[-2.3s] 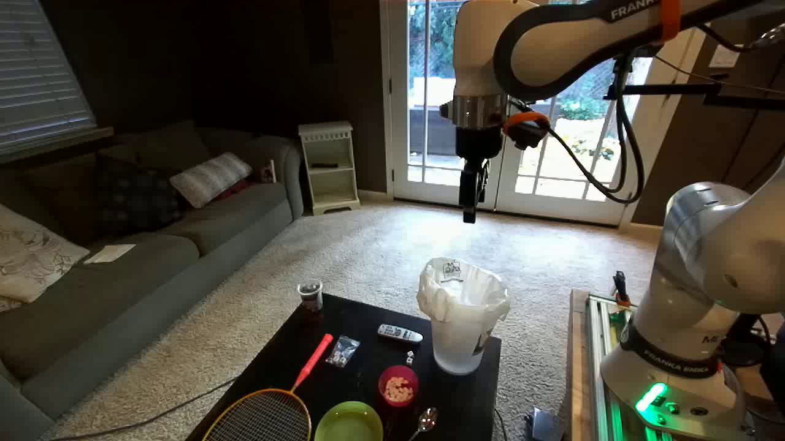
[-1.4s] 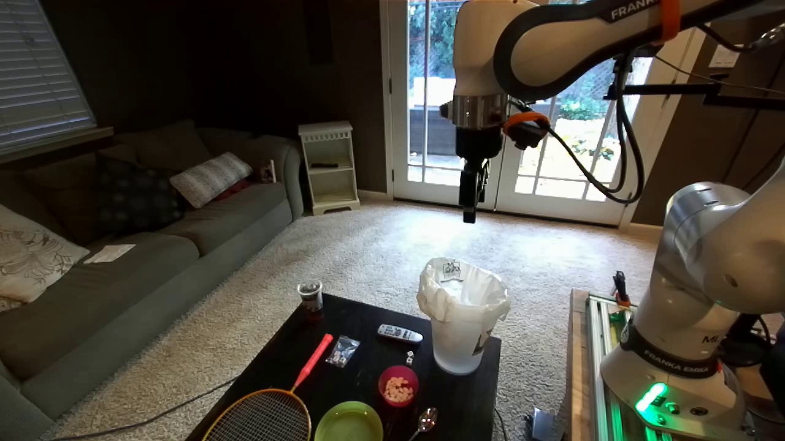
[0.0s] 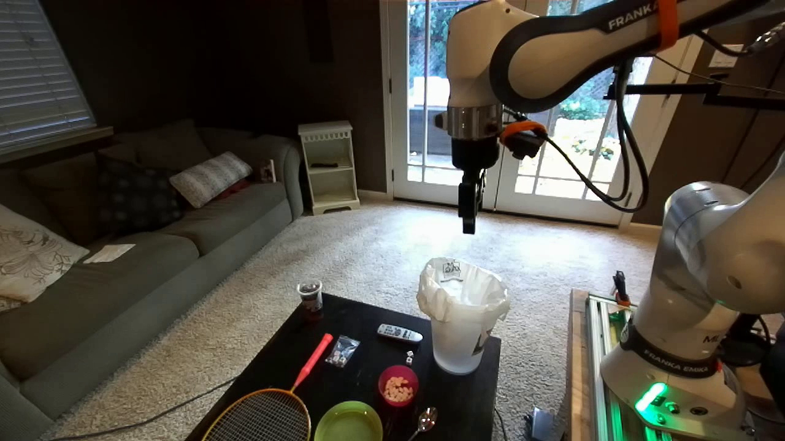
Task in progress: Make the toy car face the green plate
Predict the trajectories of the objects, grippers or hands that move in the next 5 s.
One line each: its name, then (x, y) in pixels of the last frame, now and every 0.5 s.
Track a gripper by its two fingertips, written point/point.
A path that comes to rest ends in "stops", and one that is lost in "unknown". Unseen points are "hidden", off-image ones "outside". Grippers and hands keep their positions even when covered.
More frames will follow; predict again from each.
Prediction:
gripper: (476, 208)/(468, 230) (433, 291)/(437, 330) (406, 364)/(419, 413) (405, 380)/(420, 430) (408, 395)/outside (394, 440)/outside outside outside outside outside outside

